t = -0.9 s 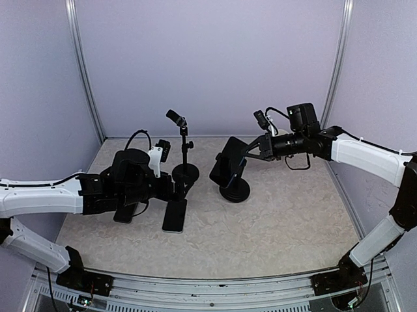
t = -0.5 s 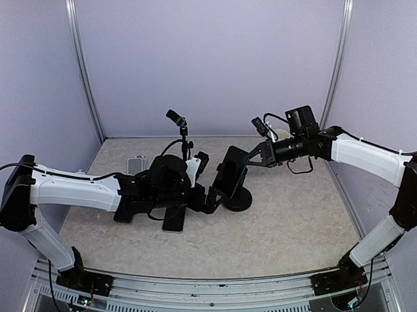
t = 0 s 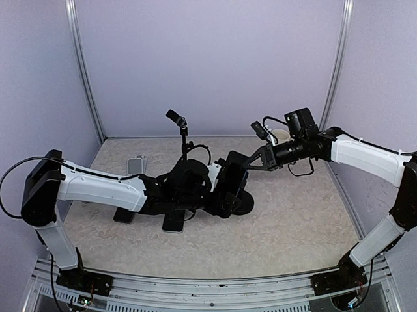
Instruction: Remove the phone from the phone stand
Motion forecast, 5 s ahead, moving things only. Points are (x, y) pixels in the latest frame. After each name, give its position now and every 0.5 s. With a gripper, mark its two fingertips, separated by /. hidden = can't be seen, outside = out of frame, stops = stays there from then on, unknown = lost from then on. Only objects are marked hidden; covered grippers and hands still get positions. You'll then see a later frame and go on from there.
black phone with blue edge: (232, 177) (231, 182) (232, 183) (233, 183) (232, 183) (232, 183) (231, 183) (230, 184) (230, 184) (232, 184) (243, 184)
robot's left gripper: (218, 193)/(240, 203) (224, 192)/(239, 200) (222, 193)/(239, 201) (222, 193)/(239, 201) (222, 193)/(239, 201) (222, 193)/(238, 200) (221, 194)/(238, 200) (221, 195)/(238, 201) (220, 196)/(237, 200) (222, 197)/(236, 202) (239, 198)/(251, 207)
robot's right gripper: (244, 166)/(245, 166) (243, 170)/(244, 170) (248, 177)/(253, 178) (245, 182)/(250, 184) (238, 187)/(241, 189) (238, 188)/(239, 189) (239, 189)/(240, 189) (240, 189)/(242, 189) (242, 190)/(243, 190) (243, 190)/(244, 190) (245, 189)/(246, 189)

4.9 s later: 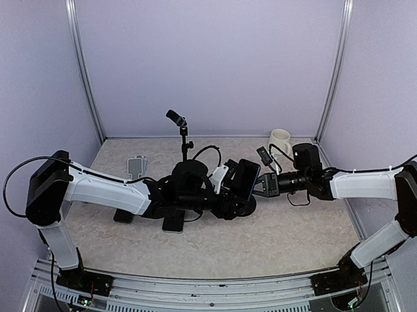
black phone with blue edge: (244, 184) (232, 183) (199, 176) (194, 179) (197, 184) (219, 191) (236, 205) (240, 217) (243, 217) (242, 217) (238, 217)
short black phone stand: (240, 194) (241, 189) (238, 174) (234, 165) stops
robot's left gripper: (237, 198)/(250, 206) (227, 197)/(240, 207) (196, 188)/(211, 196) (189, 193)/(206, 199) (193, 196)/(210, 202) (212, 206)/(231, 209) (226, 221)/(246, 222) (228, 229)/(248, 228) (229, 226)/(249, 225) (227, 225)/(250, 224) (221, 221)/(249, 220)
robot's right gripper: (245, 189)/(246, 189) (244, 182)/(245, 182) (238, 161)/(240, 163) (233, 153)/(235, 154) (231, 148)/(240, 153) (252, 147)/(264, 151) (263, 161)/(275, 163) (265, 167)/(276, 168) (266, 168)/(278, 169) (268, 169)/(280, 169) (269, 166)/(281, 167)

